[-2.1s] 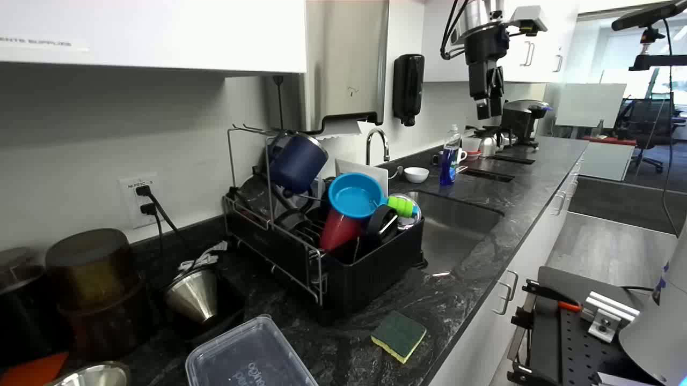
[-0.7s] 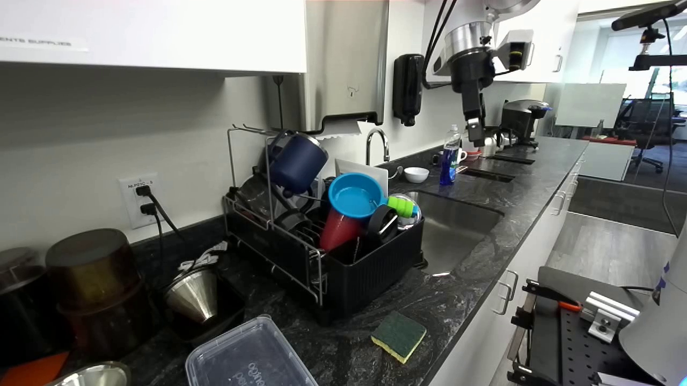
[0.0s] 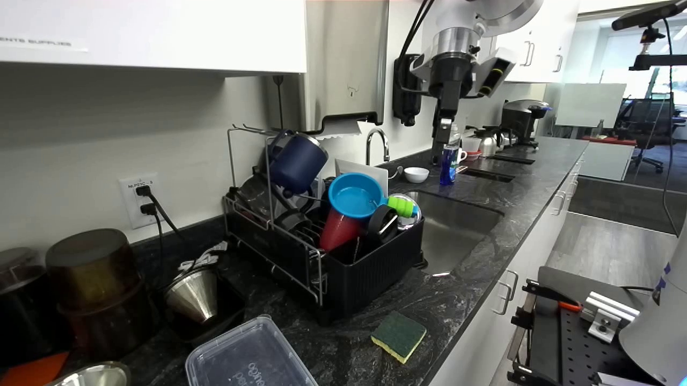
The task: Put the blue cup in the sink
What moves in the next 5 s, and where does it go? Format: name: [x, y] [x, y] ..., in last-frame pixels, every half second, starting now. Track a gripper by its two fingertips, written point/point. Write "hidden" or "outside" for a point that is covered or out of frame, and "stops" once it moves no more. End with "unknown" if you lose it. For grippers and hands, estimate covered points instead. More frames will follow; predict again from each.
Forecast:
gripper: [435, 155]/[442, 144] [433, 155]/[439, 145] [403, 155]/[417, 139] [380, 162]/[409, 153] [351, 157]/[382, 158] [329, 156]/[356, 162] [325, 135]/[349, 142] [323, 137]/[347, 144] [323, 151]/[347, 157] stops

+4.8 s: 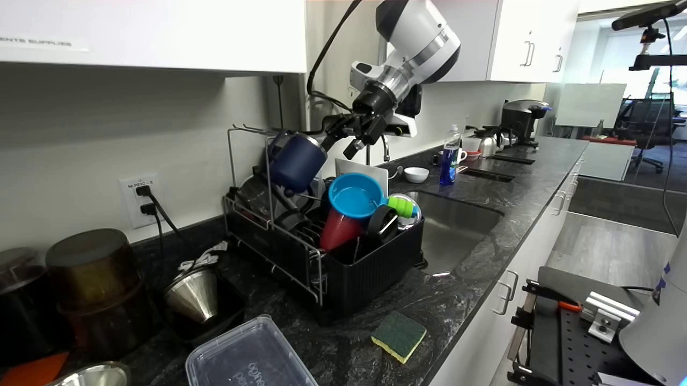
dark blue mug: [297, 162] [297, 162] [297, 162] [297, 162] [298, 163] [299, 164] [302, 151] [305, 136] [322, 131] [349, 134] [364, 131]
gripper: [322, 152]/[346, 158] [319, 152]/[343, 159] [318, 152]/[343, 160] [315, 153]/[341, 161] [315, 162]/[331, 167] [320, 164]/[322, 165] [319, 161]/[321, 162] [319, 138]/[321, 139] [345, 130]/[348, 130] [370, 134]/[372, 134] [386, 132]/[388, 132]

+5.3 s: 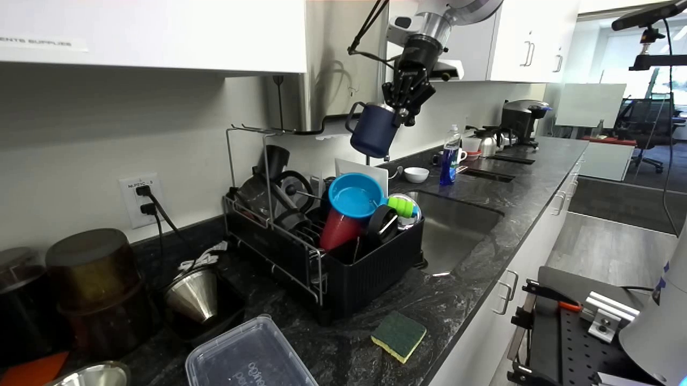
dark blue mug: [374, 130] [389, 124] [408, 133] [410, 147] [416, 160] [426, 165] [436, 169] [444, 178] [446, 192] [445, 196] [444, 197]
gripper: [392, 126]/[394, 126] [406, 119]/[408, 119] [422, 128]/[424, 128] [421, 146]/[422, 146] [427, 156]/[429, 157] [436, 164]/[437, 164] [449, 163]/[450, 163] [453, 177]/[454, 178] [456, 191]/[457, 192] [454, 196]/[455, 196] [453, 196]/[454, 197]

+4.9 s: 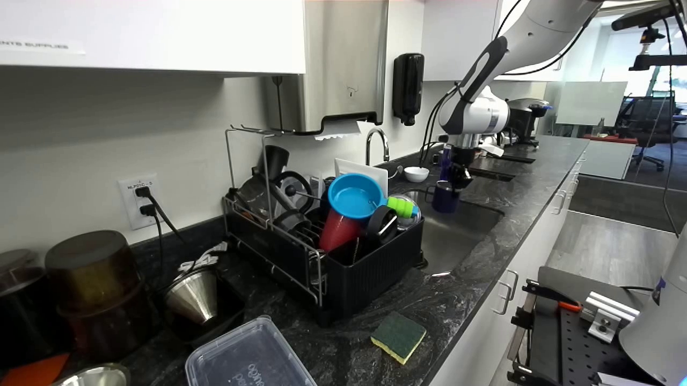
dark blue mug: [444, 197] [444, 197] [445, 205] [446, 216] [450, 220] [451, 222] [447, 229] stops
gripper: [453, 197]/[454, 197] [453, 197]/[454, 197] [453, 203]/[455, 204] [454, 216]/[455, 217] [456, 220]/[457, 220] [457, 221]/[458, 222] [454, 228]/[455, 229] [450, 228]/[451, 229] [438, 220]/[447, 226] [433, 192]/[447, 203] [446, 175]/[455, 187]

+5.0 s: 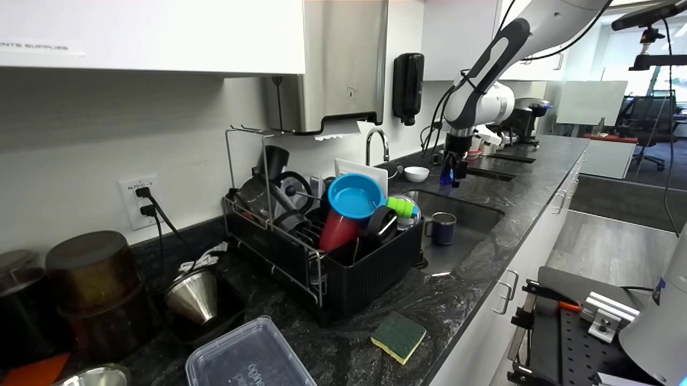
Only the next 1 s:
gripper: [446, 175]/[455, 187] [465, 165]/[466, 179] [470, 167]/[467, 182]

